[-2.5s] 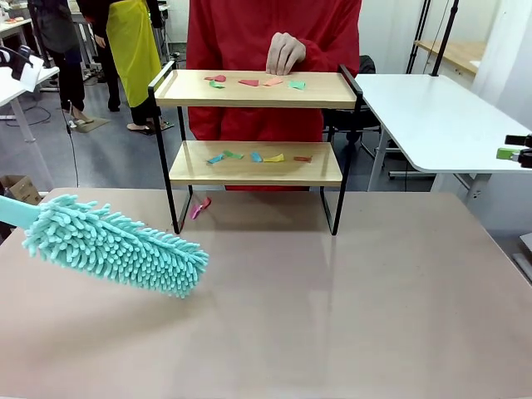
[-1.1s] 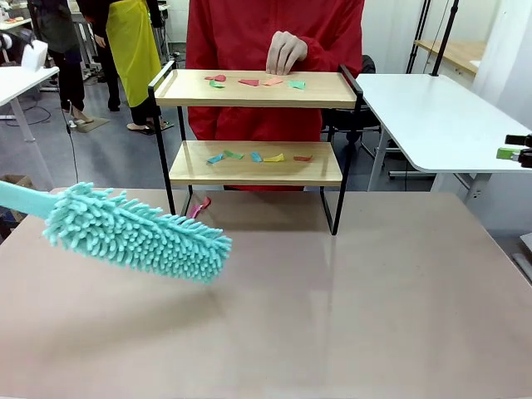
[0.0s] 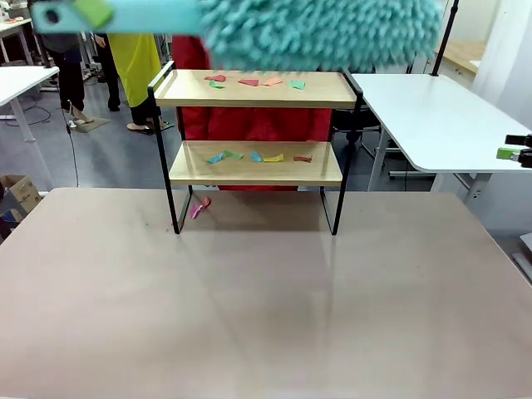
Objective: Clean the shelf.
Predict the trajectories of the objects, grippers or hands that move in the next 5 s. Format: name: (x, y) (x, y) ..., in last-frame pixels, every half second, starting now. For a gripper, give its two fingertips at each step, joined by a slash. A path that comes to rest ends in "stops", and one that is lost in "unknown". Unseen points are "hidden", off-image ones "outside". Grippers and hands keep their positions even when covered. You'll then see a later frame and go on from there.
turquoise microfiber duster: (262, 24) (341, 3) (329, 5) (338, 35) (333, 66) (329, 82) (307, 86) (272, 83) (237, 81) (197, 73) (155, 63)
red paper scrap: (215, 78) (215, 78) (215, 78) (215, 78) (215, 78) (215, 78) (212, 78) (205, 78) (199, 77) (195, 113) (191, 157)
green paper scrap: (216, 84) (216, 84) (216, 84) (216, 84) (216, 84) (216, 84) (212, 84) (206, 85) (199, 86) hidden hidden
pink-red paper scrap: (249, 82) (249, 82) (249, 82) (249, 82) (249, 82) (249, 82) (241, 84) (227, 86) (212, 88) (179, 117) (141, 154)
mint green paper scrap: (297, 85) (297, 85) (297, 85) (297, 85) (297, 85) (297, 85) (278, 84) (246, 83) (215, 82) hidden hidden
robot's left gripper: (111, 18)/(112, 19) outside outside (336, 40)/(328, 39) (335, 68)/(327, 66) (331, 98)/(323, 96) (326, 99)/(318, 97) (289, 96)/(281, 95) (241, 91)/(233, 89) (193, 89)/(185, 86) (142, 81)/(134, 77)

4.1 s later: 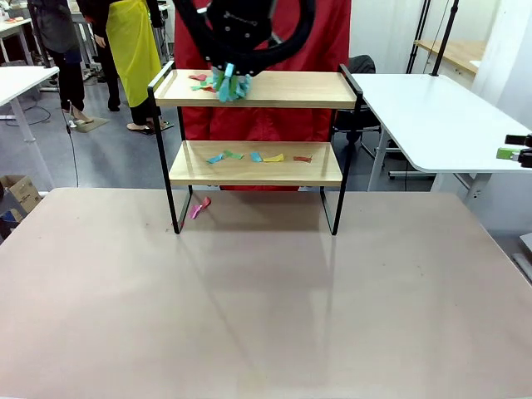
turquoise microfiber duster: (230, 81) (188, 71) (149, 58) (130, 38) (148, 40) (175, 40) (195, 43) (204, 71) (191, 138) (145, 204) (129, 234)
red paper scrap: (198, 77) (194, 122) (193, 159) (199, 165) stops
green paper scrap: (198, 86) hidden hidden (180, 150) stops
pink-red paper scrap: (209, 88) (171, 125) (136, 166) (118, 214) (118, 214) (118, 214) (118, 214) (118, 214) (118, 214) hidden hidden
mint green paper scrap: (209, 81) hidden hidden (114, 221) (114, 221) (114, 221) (114, 221) (114, 221) (114, 221) (114, 221) hidden
robot's left gripper: (230, 91)/(222, 89) (183, 90)/(175, 87) (133, 74)/(124, 70) (124, 59)/(115, 56) (139, 48)/(130, 45) (120, 43)/(113, 42) (93, 62)/(90, 62) (84, 60)/(84, 59) (70, 120)/(74, 118) (12, 147)/(17, 144) (14, 168)/(20, 165)

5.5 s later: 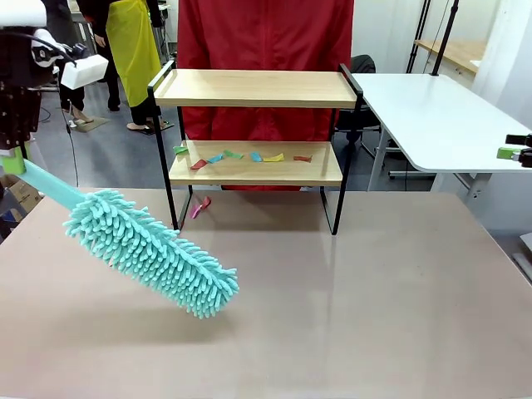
turquoise microfiber duster: (129, 239) (129, 239) (129, 239) (129, 239) (129, 239) (129, 239) (129, 239) (185, 228) (229, 203) (253, 174) (260, 155)
robot's left gripper: (17, 173)/(22, 169) (17, 172)/(22, 169) (17, 172)/(22, 169) (17, 172)/(22, 169) (17, 172)/(22, 169) (17, 172)/(22, 169) (17, 172)/(22, 169) (69, 182)/(73, 179) (137, 186)/(139, 183) (186, 180)/(182, 179) (199, 161)/(193, 160)

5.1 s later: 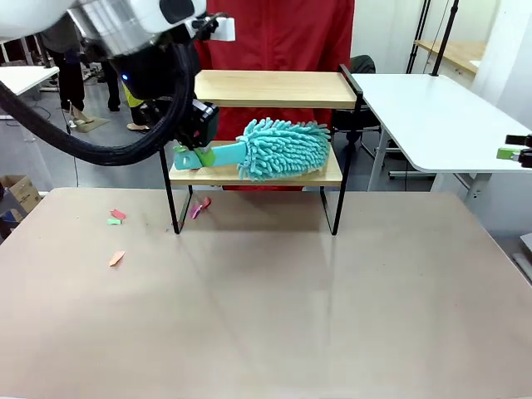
turquoise microfiber duster: (261, 151) (271, 148) (294, 148) (309, 151) (314, 155) (321, 160) (318, 164) (306, 169) (281, 168) (250, 168) (226, 165)
red paper scrap: (199, 165) (199, 165) (199, 165) (199, 165) (199, 165) (199, 165) (199, 165) (199, 165) (199, 165) (199, 165) (187, 181)
green paper scrap: (180, 150) (180, 150) (180, 150) (180, 150) (180, 150) (180, 150) (180, 150) (180, 150) hidden (180, 150) (173, 167)
blue paper scrap: hidden hidden hidden (215, 159) hidden (215, 159) (215, 159) hidden (215, 159) (214, 158) (188, 176)
robot's left gripper: (207, 162)/(201, 160) (213, 161)/(208, 160) (269, 161)/(262, 160) (305, 173)/(297, 173) (322, 181)/(315, 181) (328, 195)/(321, 195) (325, 202)/(318, 202) (312, 206)/(306, 206) (286, 207)/(279, 207) (249, 206)/(242, 206) (220, 206)/(214, 206)

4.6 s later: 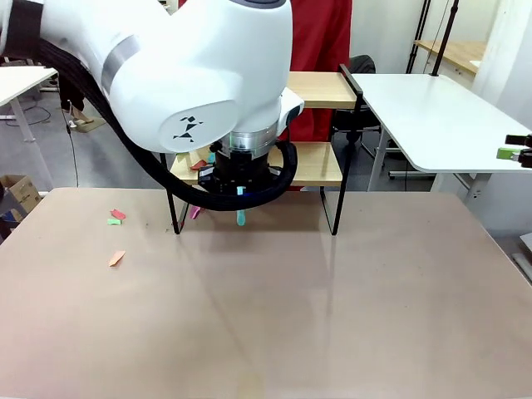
turquoise microfiber duster: (244, 168) (222, 164) (200, 161) (186, 157) (202, 150) (229, 149) (248, 165) (225, 189) (185, 204) (145, 218) (136, 221)
red paper scrap: (199, 165) (184, 185) (170, 205) (159, 221) (159, 221) (159, 221) (159, 221) (159, 221) hidden hidden hidden
green paper scrap: (180, 150) (171, 171) (162, 191) (155, 207) (155, 207) (155, 207) (155, 207) (155, 207) hidden hidden hidden
blue paper scrap: (214, 158) (181, 181) (149, 204) (123, 223) (123, 223) (123, 223) hidden (123, 223) hidden hidden hidden
robot's left gripper: (244, 206)/(237, 206) (212, 207)/(205, 206) (166, 206)/(159, 205) (171, 196)/(164, 195) (197, 180)/(189, 180) (204, 181)/(197, 181) (200, 197)/(195, 196) (152, 204)/(149, 202) (76, 205)/(76, 202) (18, 187)/(20, 184) (14, 182)/(17, 179)

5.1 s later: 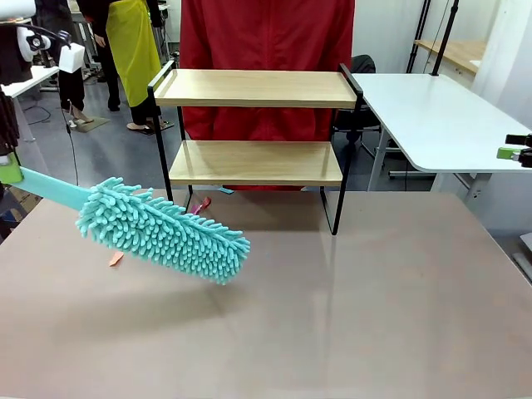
turquoise microfiber duster: (136, 221) (136, 221) (147, 206) (169, 198) (207, 200) (244, 202) (249, 201) stops
robot's left gripper: (14, 182)/(16, 179) (13, 182)/(16, 178) (11, 178)/(14, 175) (51, 176)/(53, 173) (105, 206)/(107, 202) (137, 215)/(138, 211) stops
robot's right gripper: (506, 140)/(499, 152) (506, 140)/(499, 152) (502, 136)/(496, 148) (459, 99)/(470, 106) (435, 117)/(460, 123) (401, 143)/(419, 156) (405, 139)/(422, 154) (385, 135)/(397, 158) (365, 167)/(377, 187) (353, 176)/(366, 194) (330, 180)/(341, 195)

